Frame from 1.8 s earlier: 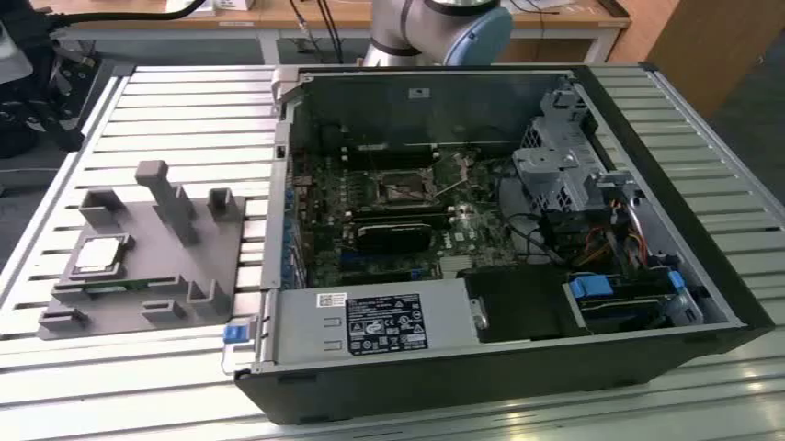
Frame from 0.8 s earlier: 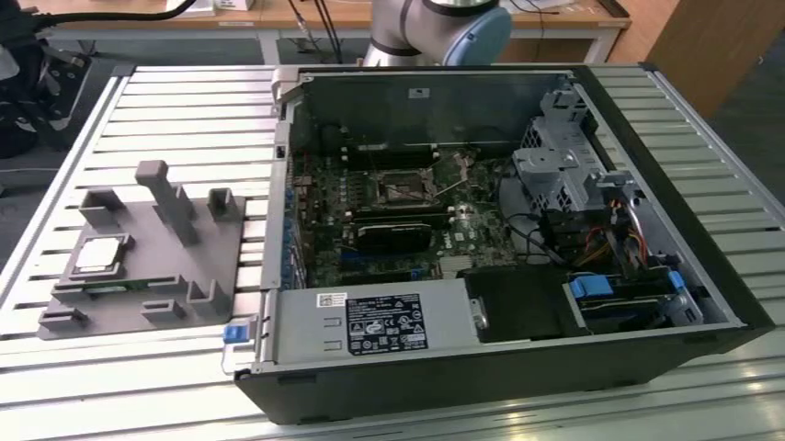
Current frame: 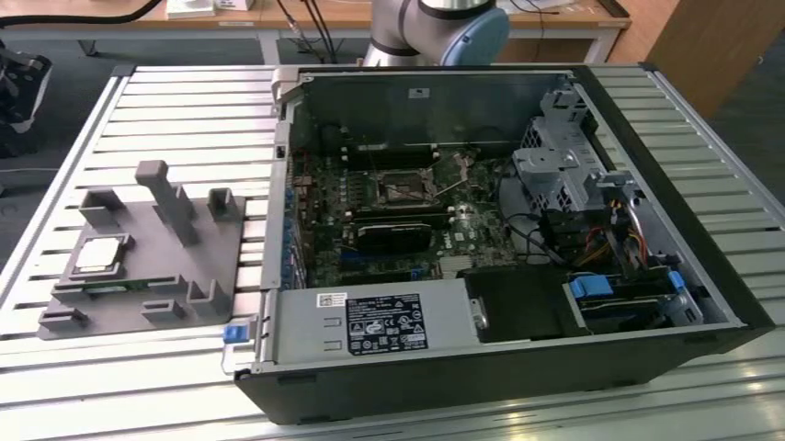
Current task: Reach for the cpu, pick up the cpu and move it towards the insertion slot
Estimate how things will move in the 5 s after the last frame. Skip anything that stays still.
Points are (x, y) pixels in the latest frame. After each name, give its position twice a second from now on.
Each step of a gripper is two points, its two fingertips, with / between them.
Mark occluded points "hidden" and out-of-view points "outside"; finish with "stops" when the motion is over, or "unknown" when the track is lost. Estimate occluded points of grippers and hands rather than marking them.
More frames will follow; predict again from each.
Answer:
black two-finger gripper: (31, 146)/(0, 157) (41, 151)/(0, 162) (52, 156)/(0, 167) (63, 161)/(0, 172) (71, 167)/(0, 178) (73, 175)/(1, 184) (76, 183)/(4, 191) (81, 189)/(8, 196) (85, 195)/(12, 201) (88, 200)/(16, 206) (92, 206)/(21, 211)

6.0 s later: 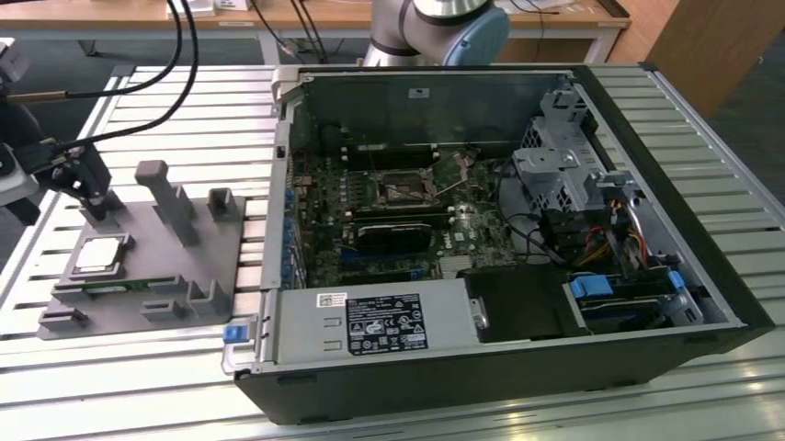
black two-finger gripper: (99, 217)/(31, 222) (103, 222)/(36, 227) (107, 227)/(41, 232) (111, 232)/(45, 237) (115, 237)/(49, 242) (119, 243)/(53, 247) (120, 246)/(55, 251) (121, 250)/(60, 254) (121, 254)/(66, 258) (120, 256)/(71, 259) (120, 258)/(73, 260)

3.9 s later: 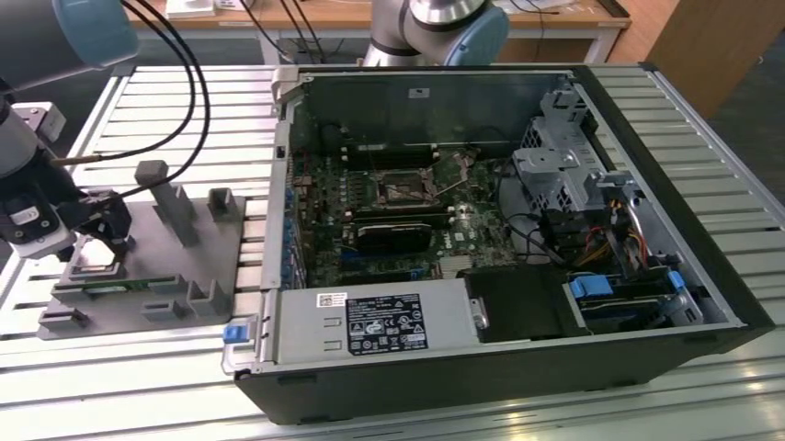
silver CPU chip: (97, 255) (97, 255) (97, 255) (97, 255) (97, 254) (95, 252) (94, 250) (93, 248) (91, 247) (87, 245) (85, 243)
black two-finger gripper: (121, 254)/(65, 257) (121, 256)/(70, 259) (120, 257)/(73, 260) (119, 258)/(74, 260) (119, 258)/(74, 260) (117, 255)/(73, 258) (115, 252)/(71, 256) (114, 251)/(70, 255) (113, 249)/(69, 254) (110, 246)/(66, 251) (108, 244)/(64, 249)

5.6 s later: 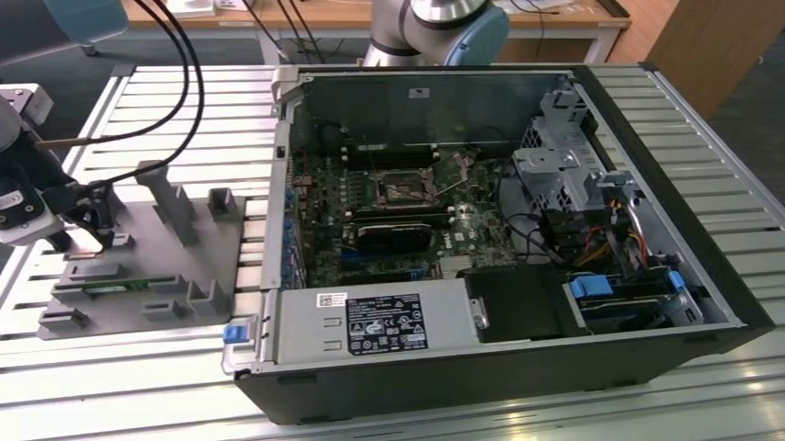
silver CPU chip: (83, 241) (82, 240) (80, 238) (79, 237) (78, 236) (77, 234) (76, 233) (74, 231) stops
black two-finger gripper: (107, 243)/(63, 247) (105, 241)/(60, 246) (104, 240)/(58, 244) (103, 238)/(57, 243) (102, 237)/(56, 242) (100, 235)/(55, 240) (99, 234)/(54, 239) (99, 233)/(52, 237) stops

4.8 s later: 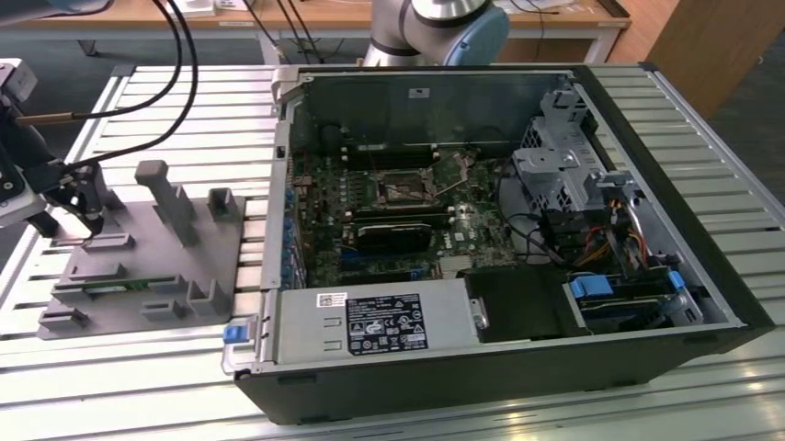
silver CPU chip: (71, 227) (70, 226) (70, 225) (69, 224) (67, 222) (64, 219) (61, 216) (57, 211) (52, 205) (47, 200) (39, 192)
black two-finger gripper: (96, 229)/(49, 234) (95, 228)/(48, 233) (95, 228)/(48, 232) (95, 227)/(47, 232) (92, 224)/(44, 229) (90, 221)/(41, 225) (87, 218)/(38, 222) (83, 213)/(33, 217) (77, 207)/(27, 212) (72, 202)/(21, 206) (66, 194)/(13, 198)

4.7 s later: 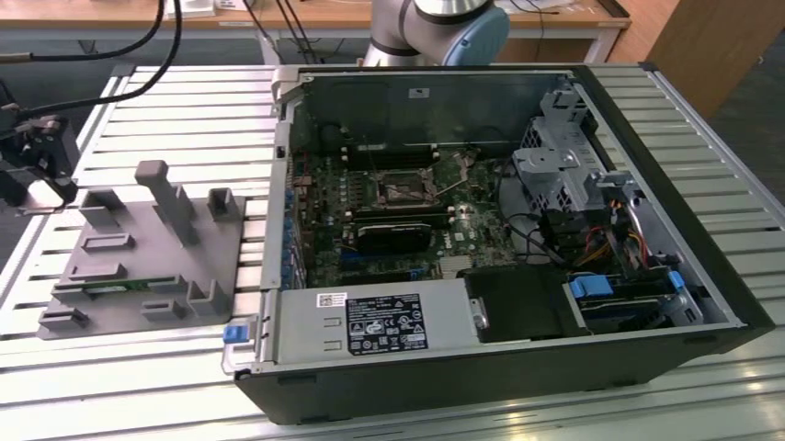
silver CPU chip: (43, 196) (36, 189) (26, 179) (14, 165) (5, 150) (1, 137) (0, 131) (0, 125) (0, 120) (4, 116) (18, 115)
black two-finger gripper: (70, 198)/(17, 202) (63, 191)/(10, 195) (55, 181)/(2, 186) (43, 166)/(0, 171) (32, 150)/(0, 157) (22, 137)/(0, 143) (20, 131)/(0, 137) (20, 126)/(0, 132) (22, 122)/(0, 126) (31, 117)/(0, 122) (46, 116)/(1, 120)

